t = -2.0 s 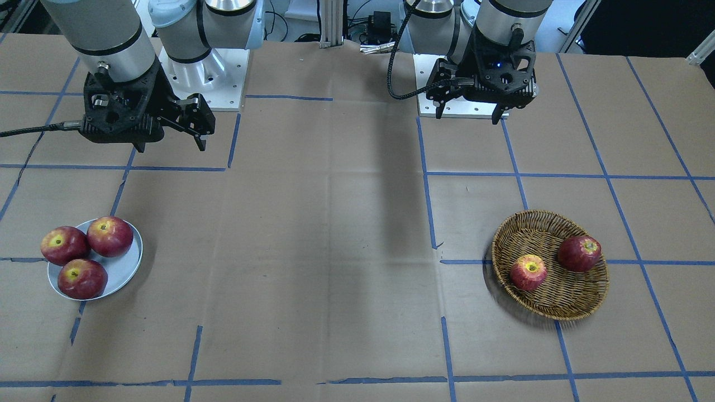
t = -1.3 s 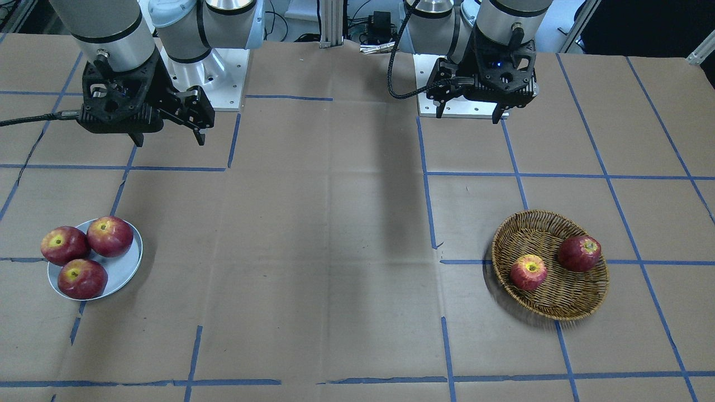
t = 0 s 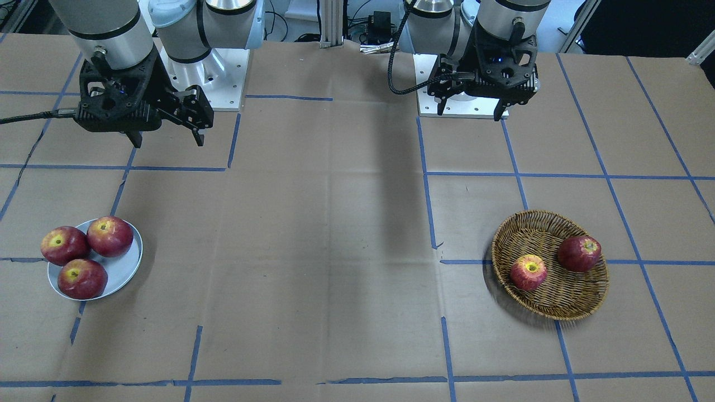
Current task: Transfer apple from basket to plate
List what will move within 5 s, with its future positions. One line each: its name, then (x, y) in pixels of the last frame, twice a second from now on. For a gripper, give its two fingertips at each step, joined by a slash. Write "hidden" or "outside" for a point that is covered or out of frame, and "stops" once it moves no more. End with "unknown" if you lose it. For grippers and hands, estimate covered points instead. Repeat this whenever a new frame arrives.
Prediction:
red-yellow apple: (528, 272) (528, 272) (528, 272) (528, 272) (528, 272) (528, 272) (528, 272) (528, 272) (529, 273) (531, 275) (509, 274)
robot's left gripper: (493, 119)/(441, 113) (498, 117)/(445, 112) (528, 119)/(473, 117) (534, 125)/(480, 124) (535, 170)/(487, 166) (567, 239)/(522, 233) (561, 261)/(519, 255) (551, 267)/(511, 261) (544, 275)/(505, 269) (536, 276)/(506, 272) (536, 278)/(511, 275)

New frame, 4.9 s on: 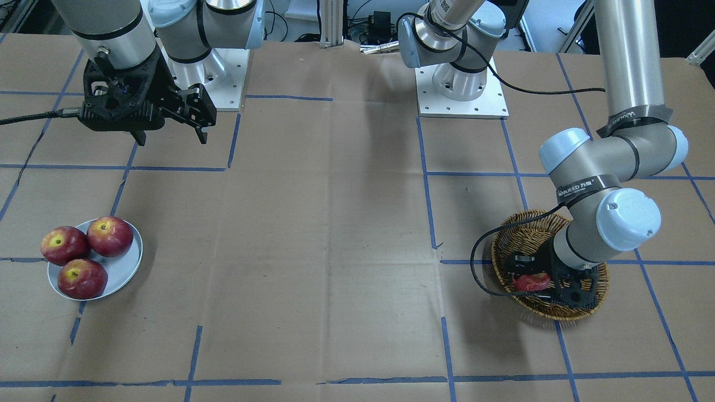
red-yellow apple: (532, 276) (454, 271) (375, 266) (344, 261) (331, 256) stops
robot's left gripper: (537, 279)/(513, 275) (488, 266)/(461, 265) (387, 264)/(361, 265) (349, 256)/(325, 256) (343, 258)/(320, 257) (346, 258)/(316, 257) (351, 256)/(311, 254) (360, 245)/(317, 242) (421, 212)/(374, 207) (490, 159)/(440, 152) (495, 128)/(446, 115)
robot's right gripper: (203, 141)/(147, 142) (203, 141)/(147, 142) (203, 141)/(147, 142) (203, 141)/(147, 142) (203, 141)/(147, 143) (203, 141)/(147, 142) (203, 141)/(148, 143) (204, 143)/(148, 144) (201, 144)/(145, 146) (208, 154)/(151, 156) (274, 196)/(219, 197)

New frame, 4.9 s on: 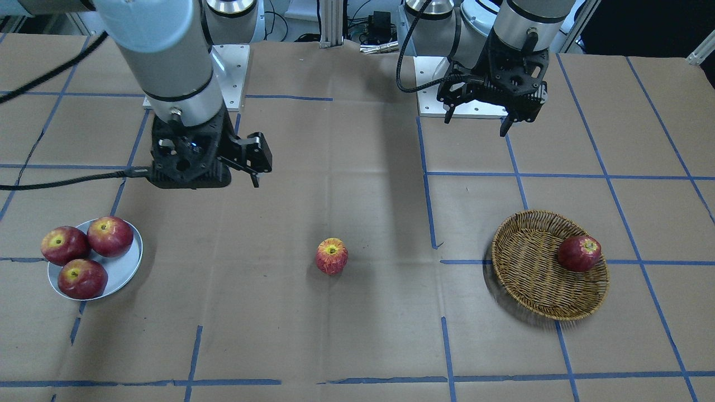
red-yellow apple: (331, 256) (331, 256) (331, 256) hidden hidden hidden (323, 261) (227, 252) (92, 238) (77, 238) (68, 238)
robot's left gripper: (497, 135)/(448, 124) (491, 120)/(444, 107) (488, 122)/(439, 108) (508, 131)/(456, 123) (489, 151)/(435, 139) (482, 150)/(429, 137) (481, 151)/(429, 138) (484, 150)/(432, 138) stops
robot's right gripper: (252, 181)/(196, 182) (320, 231)/(270, 232) (340, 258)/(294, 260) (342, 264)/(299, 266) (352, 260)/(312, 262) (349, 258)/(311, 260) (341, 263)/(316, 264) (283, 251)/(253, 252) (135, 240)/(100, 246) (69, 232)/(38, 242) (87, 238)/(59, 247)

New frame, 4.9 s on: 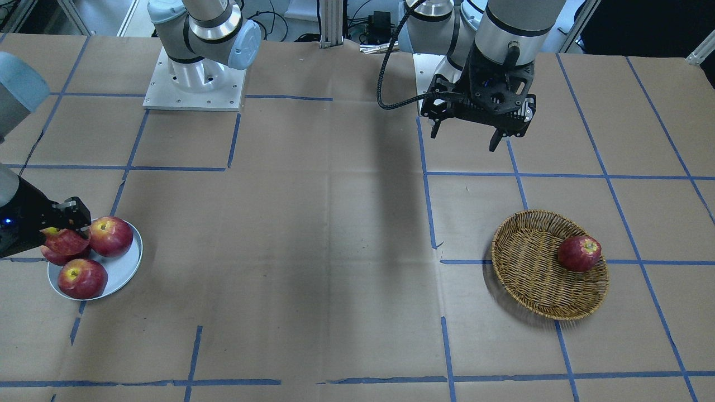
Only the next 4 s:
robot's right gripper: (85, 235)/(56, 245) (86, 241)/(57, 250) (89, 240)/(51, 252) (72, 235)/(19, 250) (80, 199)/(20, 215) (159, 139)/(97, 149) (198, 118)/(140, 122) (199, 129)/(143, 129) (198, 131)/(142, 130)

